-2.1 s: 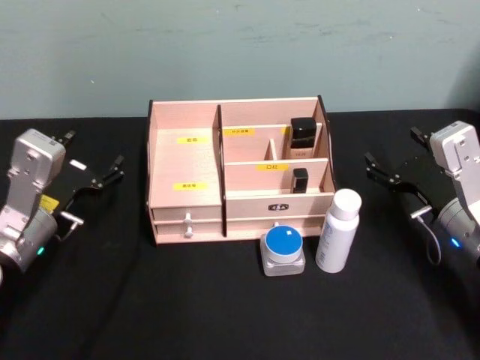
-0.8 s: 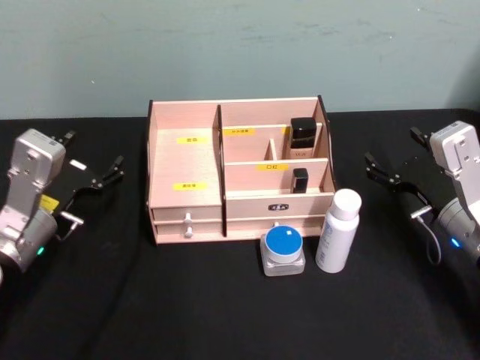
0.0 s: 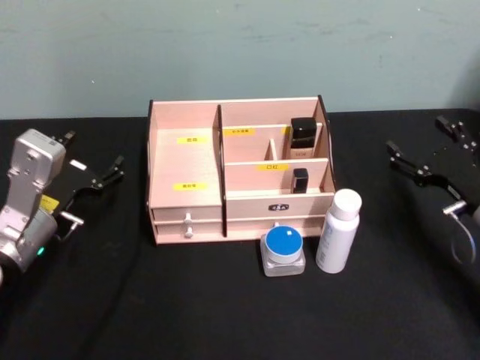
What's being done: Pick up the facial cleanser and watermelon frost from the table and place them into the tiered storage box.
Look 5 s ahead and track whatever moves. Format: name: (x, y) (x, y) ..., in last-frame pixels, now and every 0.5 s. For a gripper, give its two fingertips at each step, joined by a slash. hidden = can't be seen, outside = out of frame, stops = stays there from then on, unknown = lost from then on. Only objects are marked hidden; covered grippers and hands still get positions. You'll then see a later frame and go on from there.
robot's right gripper: (393, 146)/(440, 121) (398, 170)/(445, 140) (376, 225)/(418, 190) (359, 257)/(398, 223) (354, 257)/(393, 225) (339, 250)/(376, 219) (331, 241)/(367, 211) (321, 238)/(357, 208) (315, 235)/(350, 206) stops

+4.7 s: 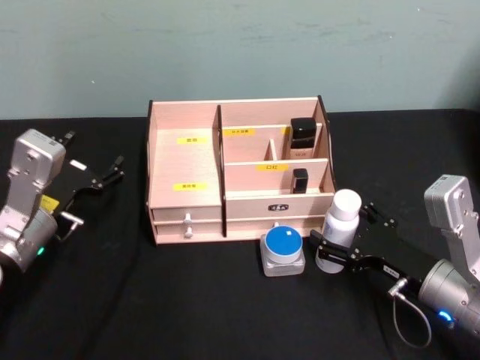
white bottle: (338, 232) (336, 233) (336, 233) (336, 230) (330, 214) (308, 182) (284, 149) (273, 129) (266, 120) (261, 118) (257, 115)
robot's right gripper: (315, 235)/(350, 205) (320, 229)/(344, 209) (321, 228)/(343, 210) (321, 227)/(342, 209) (320, 210)/(342, 192) (294, 174)/(316, 154) (266, 140)/(289, 121) (258, 118)/(281, 101) (252, 112)/(275, 96) (248, 105)/(271, 90) (241, 107)/(264, 91)

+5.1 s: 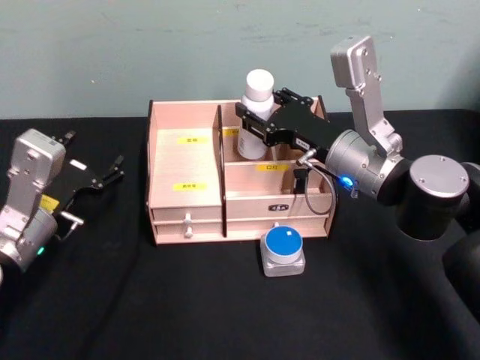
white bottle: (256, 115) (257, 122) (257, 134) (256, 143) (254, 143) (249, 140) stops
robot's right gripper: (241, 108)/(263, 92) (243, 115)/(265, 100) (243, 128)/(265, 113) (243, 137)/(265, 123) (244, 138)/(265, 123) (238, 144)/(271, 120) (242, 136)/(278, 109) (265, 146)/(303, 115) (283, 202)/(321, 168) (294, 252)/(332, 219) (295, 262)/(333, 231)

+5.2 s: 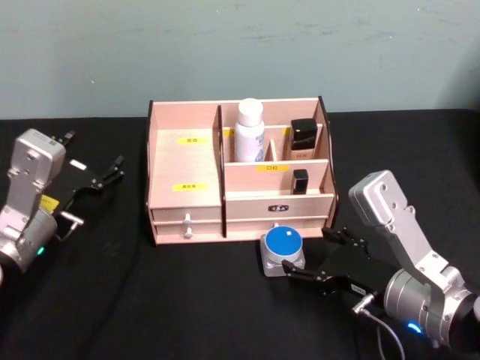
robot's right gripper: (289, 265)/(327, 233) (279, 268)/(316, 236) (271, 268)/(307, 237) (268, 268)/(305, 236) (268, 266)/(305, 235) (269, 262)/(306, 232) (270, 260)/(307, 230) (271, 260)/(307, 231) (275, 256)/(301, 234) (275, 256)/(301, 234) (273, 253)/(299, 231)

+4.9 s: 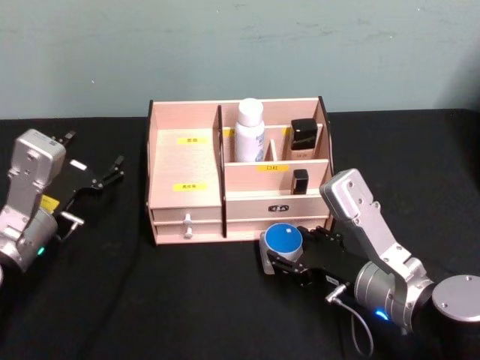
clear jar with blue lid: (282, 249) (264, 235) (237, 214) (210, 193) (194, 175) (194, 164) stops
robot's right gripper: (274, 254)/(300, 233) (257, 240)/(284, 216) (208, 218)/(236, 191) (184, 196)/(212, 172) (185, 176)/(213, 154) (184, 166)/(212, 145) (183, 165)/(211, 145) (184, 167)/(212, 147) (179, 171)/(217, 144) (180, 163)/(220, 133) (207, 162)/(252, 127)

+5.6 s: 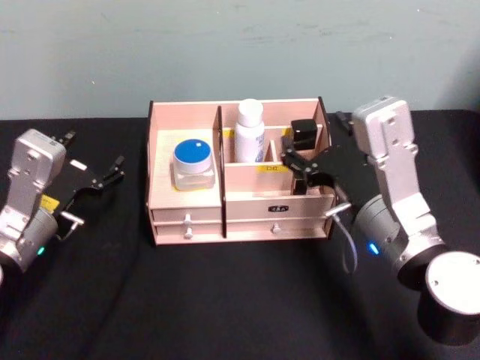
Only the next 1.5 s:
robot's right gripper: (292, 139)/(344, 116) (337, 136)/(389, 119) (340, 152)/(389, 136) (339, 149)/(389, 134)

